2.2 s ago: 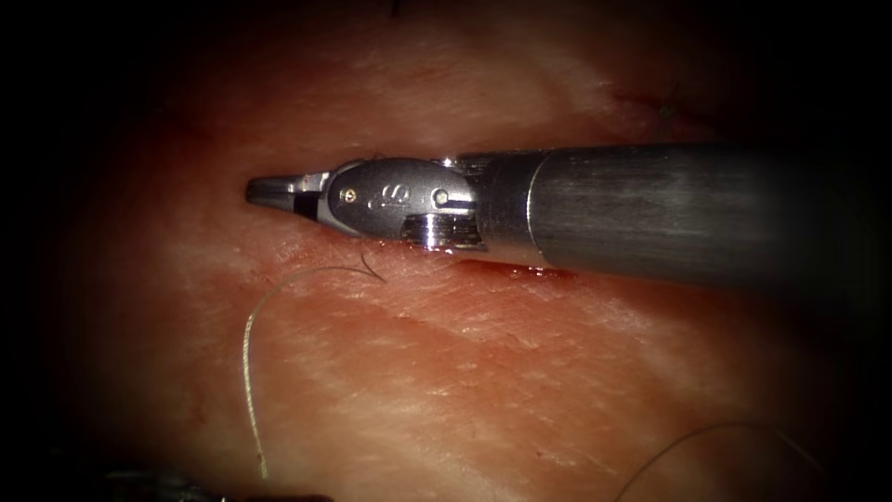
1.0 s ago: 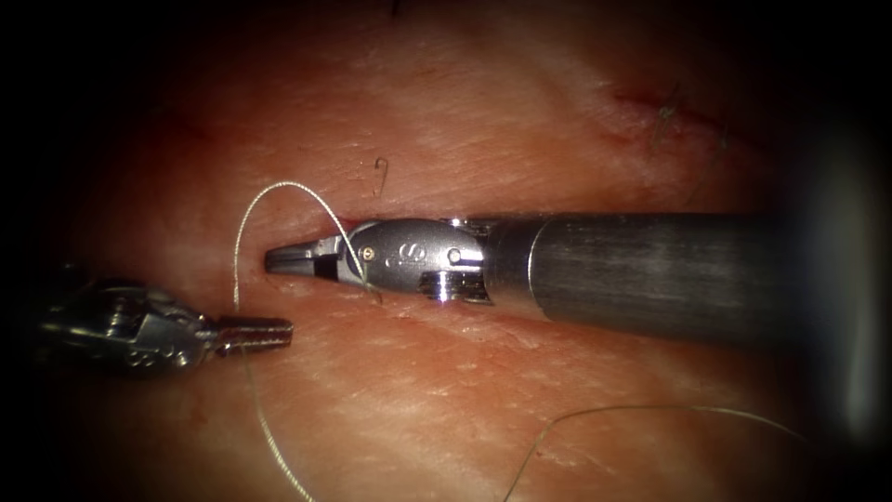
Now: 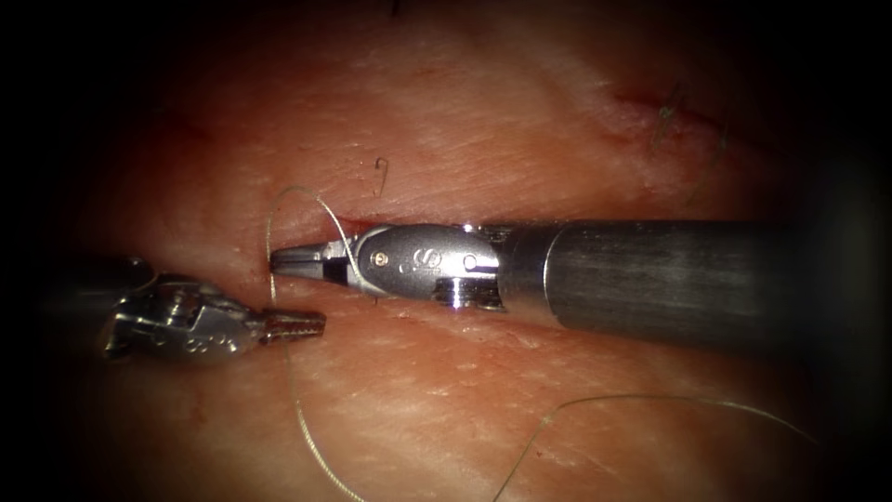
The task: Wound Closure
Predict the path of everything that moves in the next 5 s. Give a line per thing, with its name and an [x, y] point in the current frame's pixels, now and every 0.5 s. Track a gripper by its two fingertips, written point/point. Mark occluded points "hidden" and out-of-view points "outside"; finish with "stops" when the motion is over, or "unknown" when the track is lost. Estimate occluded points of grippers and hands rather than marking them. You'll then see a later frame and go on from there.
thin suture thread: [301, 416] [322, 416] [337, 416] [342, 419] [339, 424] [327, 437] [313, 448] [324, 447] [420, 421] [429, 422] [432, 371]
left gripper: [323, 318]/[323, 330] [343, 316]/[343, 328] [357, 315]/[357, 328] [363, 322]/[363, 335] [366, 341]/[364, 355] [358, 368]/[356, 382] [349, 388]/[347, 402] [339, 360]/[338, 375] [341, 257]/[341, 272] [348, 192]/[348, 208] [361, 135]/[360, 151]
right gripper: [272, 255]/[272, 266] [269, 247]/[269, 258] [263, 246]/[263, 257] [258, 229]/[254, 257] [254, 182]/[241, 252] [268, 174]/[253, 250] [281, 183]/[267, 255] [283, 196]/[269, 267] [282, 208]/[268, 279] [284, 216]/[270, 287] [287, 230]/[277, 294]

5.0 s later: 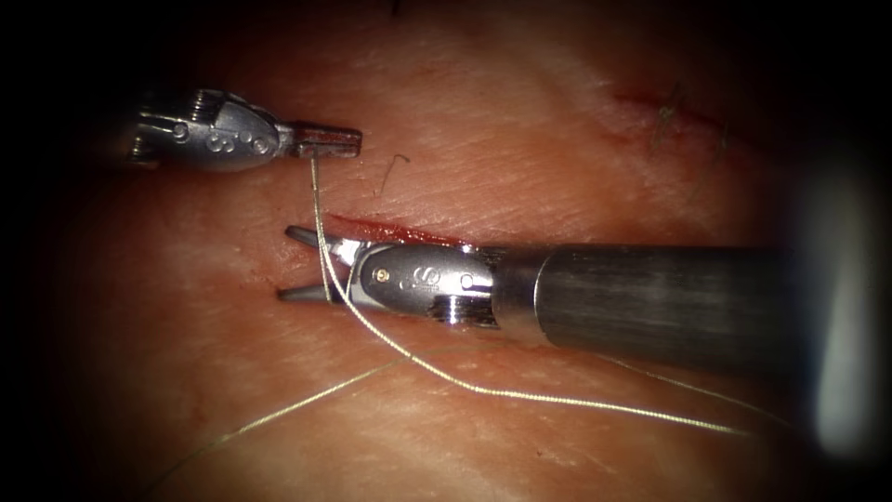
left gripper: [361, 135]/[360, 151] [354, 162]/[353, 177] [361, 149]/[360, 165] stops

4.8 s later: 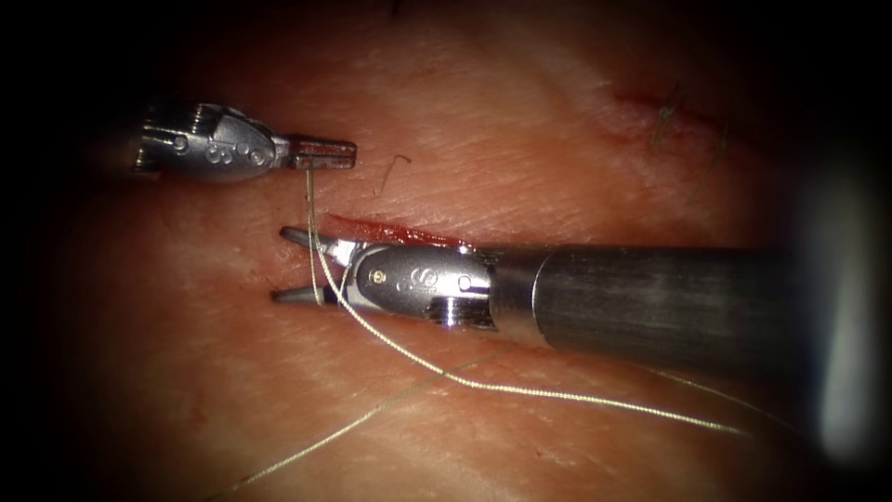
thin suture thread: [433, 368] [433, 371] [432, 371] [431, 371] [427, 373] [423, 376] [422, 379] [421, 385] [424, 396] [430, 403] [433, 404]
left gripper: [355, 148]/[354, 162] [355, 149]/[354, 163] [344, 155]/[344, 169] [333, 160]/[333, 174] [340, 173]/[340, 187] [348, 185]/[348, 199] [342, 196]/[342, 210] [346, 202]/[346, 216] [357, 206]/[357, 219] [361, 216]/[361, 230] [369, 220]/[368, 233]
right gripper: [282, 231]/[272, 296] [273, 238]/[265, 304] [273, 245]/[266, 309] [273, 251]/[266, 314] [278, 247]/[270, 304] [282, 242]/[274, 294] [310, 215]/[297, 265] [324, 196]/[307, 241] [327, 184]/[299, 250] [338, 175]/[304, 246] [364, 161]/[326, 225]

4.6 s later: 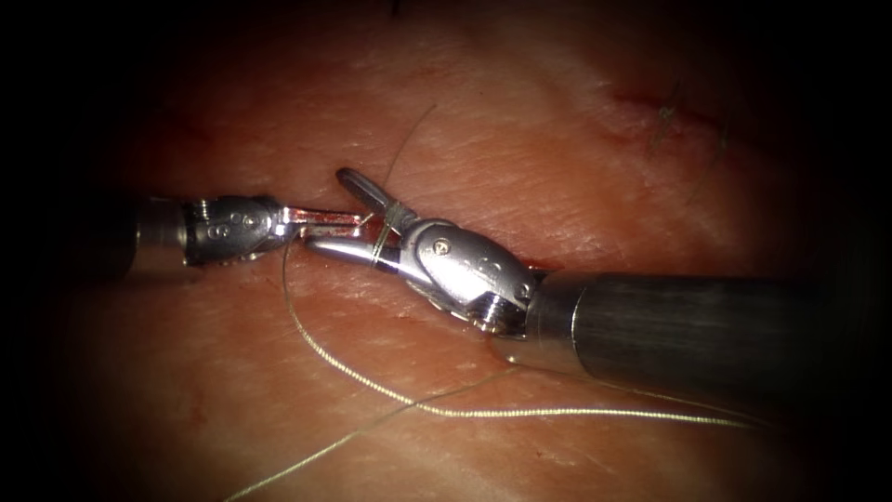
thin suture thread: [431, 404] [433, 403] [435, 403] [438, 402] [426, 378] [415, 355] [404, 332] [374, 310] [347, 290] [332, 262] [332, 246]
left gripper: [361, 219]/[361, 233] [371, 220]/[370, 233] [381, 221]/[380, 234] [390, 222]/[389, 234] [383, 181]/[382, 194] [376, 141]/[376, 153] [369, 100]/[369, 113] [348, 1]/[348, 11] outside outside outside
right gripper: [340, 173]/[305, 244] [370, 158]/[332, 220] [400, 143]/[358, 197] [429, 128]/[385, 173] [405, 156]/[373, 189] [380, 183]/[361, 205] [355, 211]/[348, 220] [347, 238]/[340, 248] [349, 279]/[342, 289] [336, 299]/[329, 310] [326, 324]/[319, 334]

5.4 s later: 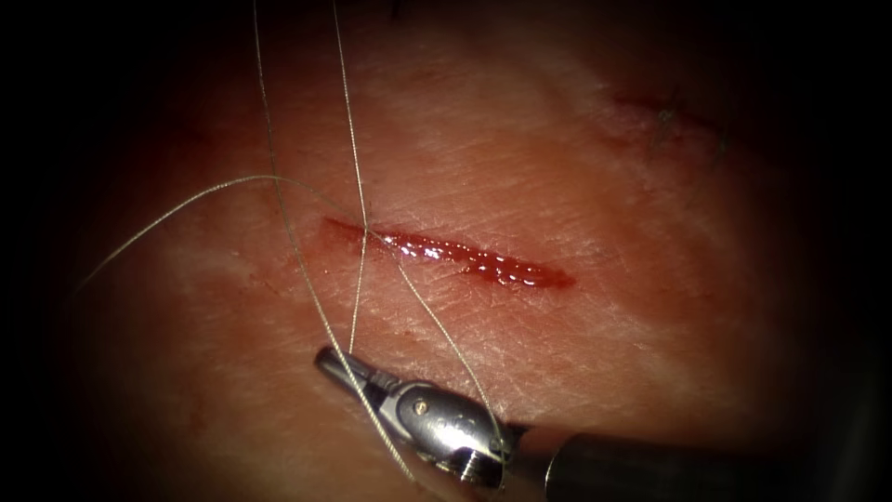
thin suture thread: [334, 237] [337, 237] [339, 237] [321, 261] [297, 304] [287, 335] [286, 347] [288, 357] [302, 355] [314, 353] [316, 353]
left gripper: outside outside outside outside outside outside outside [246, 89]/[246, 106] [289, 159]/[289, 175] [325, 217]/[325, 232] [323, 219]/[323, 233]
right gripper: [323, 350]/[316, 361] [322, 356]/[315, 367] [321, 363]/[314, 374] [321, 368]/[302, 401] [326, 375]/[290, 439] outside outside [475, 210]/[472, 223] [370, 168]/[367, 180] [283, 128]/[280, 140] [274, 120]/[271, 132]

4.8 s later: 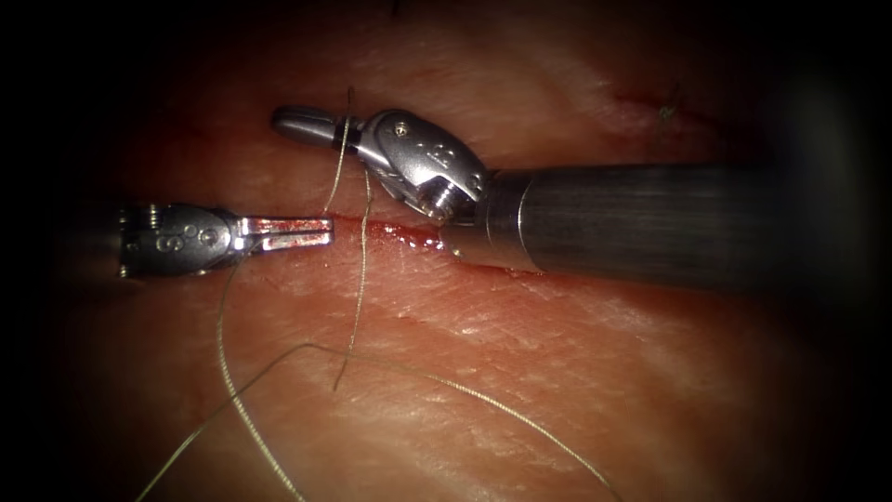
thin suture thread: [314, 349] [321, 360] [332, 374] [333, 375] [335, 376] [336, 377] [336, 379] [335, 379] [332, 374] [322, 364] [311, 361]
left gripper: [332, 223]/[332, 238] [311, 212]/[311, 226] [298, 199]/[298, 213] [302, 203]/[302, 217] [306, 207]/[306, 221] [309, 210]/[309, 223] [309, 212]/[309, 225] [306, 214]/[306, 228] [303, 225]/[303, 238] [292, 281]/[292, 296] [271, 390]/[271, 405]
right gripper: [276, 112]/[272, 123] [272, 134]/[269, 145] [268, 152]/[282, 220] [283, 198]/[308, 257] [298, 243]/[334, 294] [315, 296]/[360, 339] [323, 343]/[368, 379] [316, 362]/[353, 389] [323, 360]/[333, 367] [330, 285]/[339, 293] [352, 228]/[361, 237]

